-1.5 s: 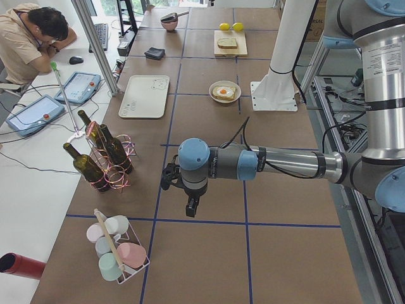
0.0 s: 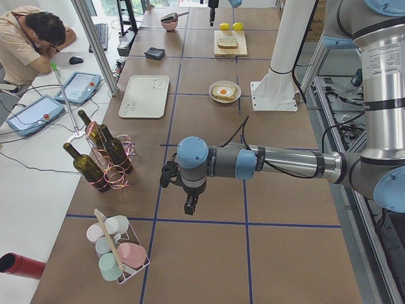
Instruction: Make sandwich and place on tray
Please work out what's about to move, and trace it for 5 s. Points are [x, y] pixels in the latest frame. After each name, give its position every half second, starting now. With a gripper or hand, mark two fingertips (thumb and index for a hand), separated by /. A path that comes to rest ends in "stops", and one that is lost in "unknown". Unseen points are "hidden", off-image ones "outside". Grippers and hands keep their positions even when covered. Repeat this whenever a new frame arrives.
plain bread slice: [227, 43] [227, 43] [227, 43] [227, 43] [227, 44] [228, 44] [228, 45] [223, 50] [215, 58] [215, 68] [220, 81]
robot's right gripper: [212, 29]/[211, 25] [217, 40]/[216, 36] [221, 41]/[220, 38] [224, 43]/[223, 41] [225, 43]/[225, 42] [225, 43]/[225, 43] [226, 43]/[226, 43] [221, 46]/[221, 46] [213, 54]/[213, 54] [214, 70]/[213, 70] [220, 81]/[220, 81]

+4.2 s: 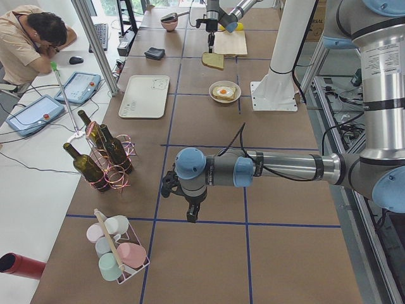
plain bread slice: [213, 60] [217, 72] [221, 85] stops
hand on the left: [49, 48]/[54, 49] [49, 48]/[54, 49] [49, 48]/[54, 49] [48, 47]/[53, 46] [46, 44]/[51, 43] [44, 42]/[49, 40] [41, 37]/[47, 33] [40, 33]/[46, 28] stops
robot's left gripper: [195, 218]/[201, 195] [195, 217]/[200, 195] [195, 218]/[200, 195] [195, 218]/[200, 196] [195, 218]/[200, 196] [194, 217]/[200, 195] [189, 208]/[196, 187] [172, 193]/[183, 173] [164, 179]/[177, 161] [179, 147]/[189, 131] [204, 111]/[207, 96]
robot's right gripper: [212, 57]/[211, 57] [216, 75]/[216, 75] [220, 82]/[220, 82] [222, 83]/[222, 83] [223, 84]/[223, 84] [221, 82]/[220, 81] [206, 70]/[205, 67] [193, 49]/[192, 44] [190, 21]/[188, 16] [191, 3]/outside [192, 2]/outside

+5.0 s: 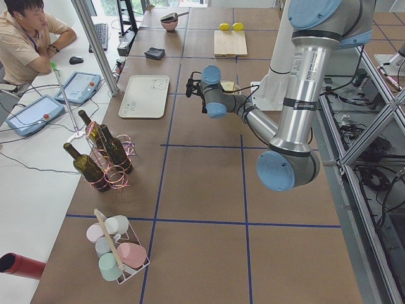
plain bread slice: [223, 87] hidden hidden hidden hidden [219, 85] [204, 79] [190, 73] [164, 73] [145, 78] [142, 87]
round white plate: [225, 92] [225, 92] [225, 92] [225, 92] [225, 92] [221, 90] [207, 84] [192, 79] [167, 78] [148, 82] [144, 92]
bread slice with fried egg: [224, 92] hidden hidden hidden hidden [220, 91] [206, 85] [191, 79] [166, 79] [147, 83] [143, 92]
robot's left gripper: [204, 111]/[207, 96] [216, 102]/[216, 88] [221, 104]/[221, 95] [224, 104]/[224, 99] [226, 104]/[226, 100] [226, 102]/[226, 101] [221, 96]/[221, 95] [196, 90]/[196, 89] [163, 89]/[163, 89] [148, 93]/[148, 92] [144, 102]/[144, 100]

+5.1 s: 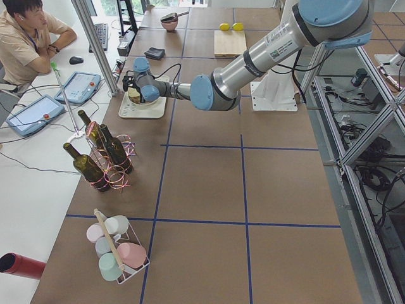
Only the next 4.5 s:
robot's left gripper: [145, 103]/[145, 99] [143, 103]/[146, 91] [146, 107]/[152, 95] [148, 122]/[157, 109] [141, 166]/[154, 151] [169, 214]/[176, 192] [184, 224]/[188, 201] [182, 223]/[187, 199] [178, 219]/[184, 196] [176, 215]/[183, 192]
robot's right gripper: [194, 8]/[193, 2] [194, 8]/[193, 2] [201, 8]/[200, 3] [210, 9]/[208, 4] stops

